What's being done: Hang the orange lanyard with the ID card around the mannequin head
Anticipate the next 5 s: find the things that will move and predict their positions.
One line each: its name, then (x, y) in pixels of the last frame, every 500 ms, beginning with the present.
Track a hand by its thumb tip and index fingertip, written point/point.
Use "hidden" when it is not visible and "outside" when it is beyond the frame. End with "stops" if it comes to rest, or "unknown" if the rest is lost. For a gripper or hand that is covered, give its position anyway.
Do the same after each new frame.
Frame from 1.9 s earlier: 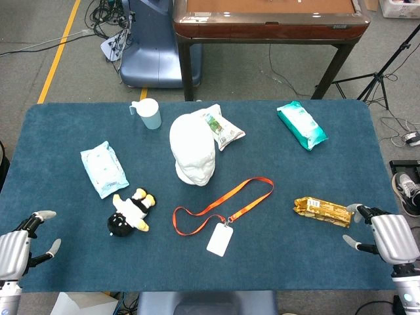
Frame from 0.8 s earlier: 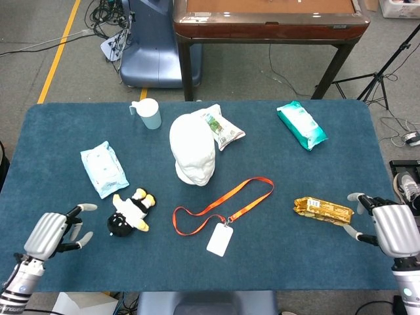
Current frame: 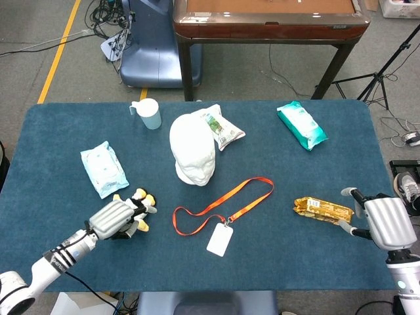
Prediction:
orange lanyard with ID card: (223, 215) (223, 215) (223, 215) (223, 215) (213, 216) (207, 215) stops
black and white plush toy: (131, 213) (131, 213) (131, 213) (131, 213) (119, 213) (117, 213) (121, 216) stops
left robot hand: (138, 222)/(156, 211) (161, 226)/(179, 214) (169, 225)/(186, 216) (164, 220)/(179, 210) (135, 220)/(149, 207) (132, 224)/(144, 212) (142, 222)/(154, 201) (148, 218)/(156, 200) (153, 211)/(157, 197) (158, 207)/(158, 196) (160, 208)/(157, 199)
right robot hand: (339, 221)/(341, 193) (337, 222)/(340, 194) (341, 223)/(344, 195) (345, 224)/(348, 196) (341, 225)/(345, 198) (339, 226)/(342, 198) (339, 227)/(340, 198) (329, 228)/(329, 200) (331, 229)/(330, 201) stops

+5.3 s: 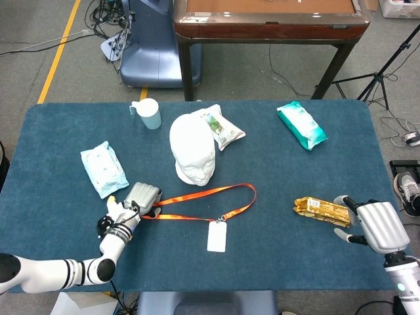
left robot hand: (160, 209)/(158, 199) (158, 207)/(159, 200) (158, 206)/(160, 201) (160, 206)/(161, 204) (164, 208)/(164, 206) (163, 210)/(164, 208) stops
right robot hand: (335, 229)/(334, 201) (336, 230)/(336, 201) (337, 230)/(337, 201) (336, 229)/(336, 201) (319, 224)/(317, 198) (289, 213)/(287, 194) (261, 205)/(258, 189) (243, 203)/(239, 189) (233, 198)/(231, 188) (230, 196)/(228, 189) (224, 198)/(223, 192)

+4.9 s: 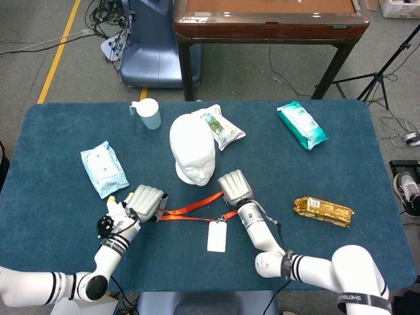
orange lanyard with ID card: (209, 216) (209, 216) (208, 216) (207, 217) (203, 209) (201, 192) (203, 167) (205, 163) (205, 159) (207, 161) (215, 177)
left robot hand: (161, 211)/(162, 209) (161, 211)/(161, 208) (161, 210)/(161, 207) (161, 206)/(162, 202) (157, 182)/(158, 178) (153, 155)/(154, 151) (153, 135)/(152, 131) (157, 125)/(157, 121) (157, 118)/(157, 115) (158, 114)/(155, 105) (167, 112)/(148, 84)
right robot hand: (225, 198)/(223, 192) (222, 196)/(220, 192) (223, 195)/(222, 191) (225, 194)/(225, 190) (232, 176)/(232, 172) (234, 152)/(235, 148) (241, 135)/(242, 131) (238, 129)/(239, 125) (236, 125)/(238, 121) (235, 129)/(235, 116) (237, 139)/(234, 93)

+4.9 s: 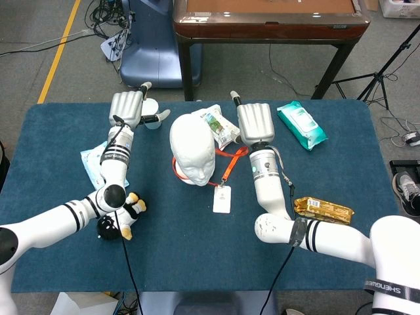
orange lanyard with ID card: (215, 177) (216, 177) (216, 177) (216, 177) (216, 177) (216, 177) (216, 177) (216, 177) (215, 180) (212, 192) (211, 197)
left robot hand: (169, 111)/(150, 83) (157, 117)/(139, 87) (127, 131)/(111, 99) (96, 159)/(80, 126) (80, 190)/(63, 153) (74, 204)/(57, 165) (72, 208)/(54, 168) (73, 210)/(56, 170) (77, 216)/(60, 174) (81, 221)/(67, 178) (84, 225)/(70, 180)
right robot hand: (236, 139)/(232, 93) (241, 140)/(240, 95) (257, 156)/(252, 113) (280, 190)/(268, 150) (275, 216)/(259, 186) (254, 215)/(240, 197) (245, 205)/(233, 189) (236, 200)/(225, 182) (230, 202)/(220, 185) (227, 216)/(216, 201) (238, 227)/(225, 213)

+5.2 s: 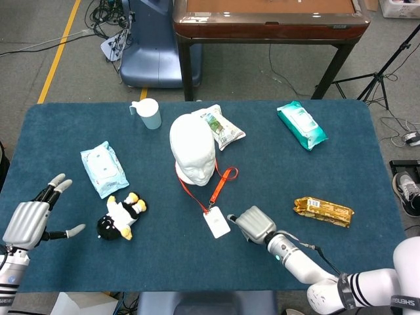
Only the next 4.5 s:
left robot hand: (85, 226)/(72, 181) (85, 227)/(72, 182) (95, 231)/(84, 185) (104, 235)/(96, 189) (107, 236)/(100, 189) (103, 232)/(94, 186) (102, 231)/(93, 186) (96, 229)/(86, 184) (80, 226)/(65, 183) (67, 226)/(48, 184)
right robot hand: (241, 231)/(228, 217) (240, 238)/(227, 224) (240, 241)/(226, 227) (243, 240)/(230, 226) (241, 242)/(228, 228) (244, 240)/(231, 226) (237, 242)/(224, 228) (238, 239)/(224, 224) (270, 224)/(257, 203) (303, 219)/(293, 188)

